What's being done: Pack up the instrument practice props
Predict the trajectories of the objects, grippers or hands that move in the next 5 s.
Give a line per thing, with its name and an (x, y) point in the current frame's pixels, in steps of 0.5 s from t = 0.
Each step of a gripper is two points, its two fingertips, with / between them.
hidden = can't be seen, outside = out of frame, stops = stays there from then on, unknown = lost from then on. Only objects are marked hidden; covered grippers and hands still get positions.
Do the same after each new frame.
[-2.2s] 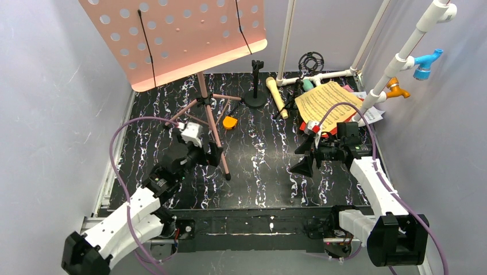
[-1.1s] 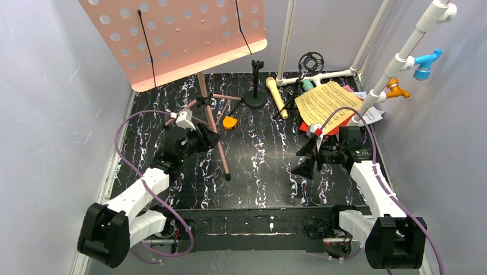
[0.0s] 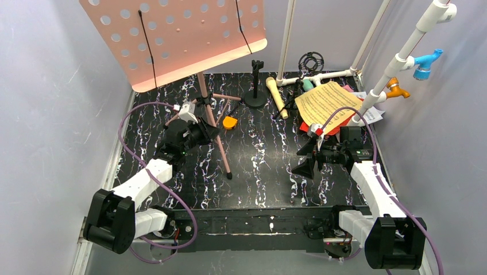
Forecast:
pink perforated music stand: (182, 57) (192, 60) (200, 61) stops
robot's left gripper: (218, 130)/(220, 129) (235, 133)/(237, 132) (238, 134)/(244, 133) (223, 142)/(235, 142) (204, 135)/(221, 139) (207, 119)/(220, 122) (211, 112)/(222, 114) (216, 109)/(221, 111) (218, 110)/(221, 110) (218, 110)/(219, 109) (212, 113)/(210, 103)

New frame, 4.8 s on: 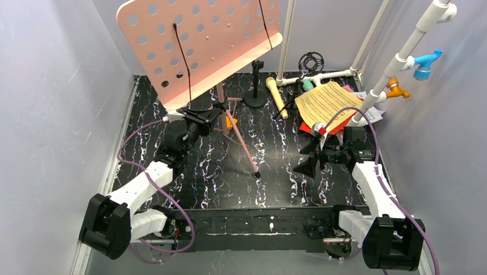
robot's left gripper: (217, 111)/(218, 108) (210, 116)/(210, 106) (206, 125)/(222, 134) (205, 123)/(217, 135) (214, 117)/(219, 129) (222, 110)/(223, 119) (223, 113)/(223, 114) (219, 122)/(220, 122) (214, 121)/(220, 125) (205, 127)/(222, 129) (205, 122)/(213, 111)

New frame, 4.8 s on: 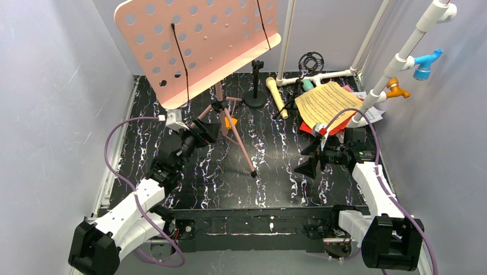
robot's left gripper: (204, 126)/(219, 122) (208, 120)/(214, 108) (214, 113)/(215, 106) (212, 109)/(211, 107) (210, 117)/(206, 109) (199, 130)/(208, 122) (199, 126)/(218, 143) (209, 121)/(221, 139) (213, 111)/(224, 124) (215, 109)/(219, 113) (213, 112)/(215, 113)

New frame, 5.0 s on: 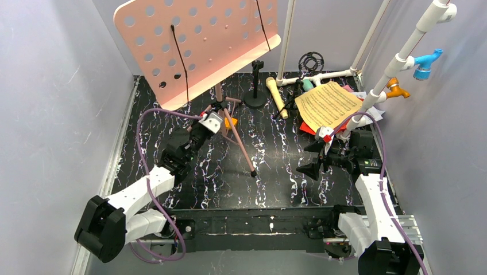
pink perforated music stand: (198, 62) (197, 63) (197, 63) (197, 63) (198, 63) (203, 64) (212, 67) (226, 72) (236, 75) (245, 77) (250, 76)
robot's left gripper: (214, 110)/(216, 111) (214, 115)/(218, 116) (198, 124)/(218, 129) (187, 124)/(207, 134) (199, 117)/(209, 125) (206, 119)/(207, 120) (213, 124)/(214, 126) (220, 130)/(221, 131) (225, 132)/(226, 133) (229, 134)/(230, 135) (232, 136)/(234, 137)
robot's right gripper: (296, 168)/(304, 149) (296, 168)/(304, 149) (296, 168)/(304, 149) (296, 170)/(302, 152) (296, 170)/(302, 152) (296, 170)/(303, 152) (296, 170)/(303, 152) (296, 170)/(302, 152) (292, 172)/(298, 153) (267, 144)/(270, 126) (260, 135)/(260, 133)

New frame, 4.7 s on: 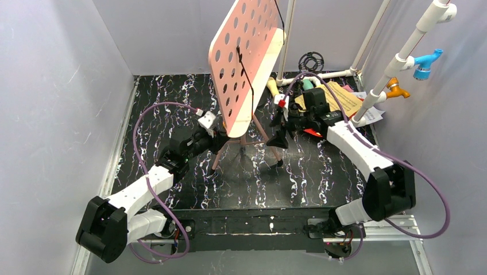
pink perforated music stand: (247, 77) (252, 76) (258, 75) (261, 74) (212, 75) (178, 97) (185, 136) (182, 142) (180, 144) (181, 143) (184, 135)
robot's left gripper: (229, 134)/(230, 135) (233, 136)/(234, 137) (246, 132)/(247, 133) (258, 132)/(259, 133) (256, 137)/(257, 137) (248, 142)/(250, 142) (237, 151)/(239, 150) (235, 150)/(235, 150) (232, 152)/(235, 152) (217, 156)/(230, 151) (197, 170)/(214, 162)
robot's right gripper: (266, 143)/(269, 126) (260, 135)/(260, 133) (259, 131)/(260, 129) (262, 133)/(263, 131) (261, 136)/(262, 135) (254, 140)/(254, 138) (241, 146)/(242, 145) (240, 156)/(240, 154) (239, 156)/(241, 152) (241, 161)/(244, 142) (240, 158)/(242, 153)

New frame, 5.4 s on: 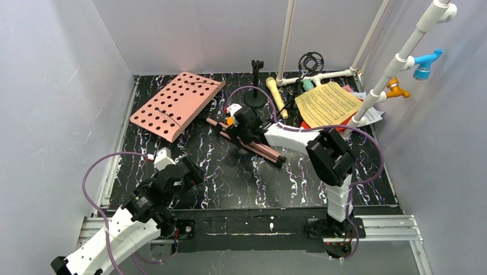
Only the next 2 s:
robot's left gripper: (184, 181)/(203, 171) (189, 168)/(209, 167) (185, 150)/(207, 154) (172, 152)/(193, 158) (169, 156)/(189, 162)
robot's right gripper: (237, 143)/(250, 132) (274, 133)/(285, 114) (317, 131)/(339, 120) (338, 120)/(366, 117) (340, 119)/(367, 116)

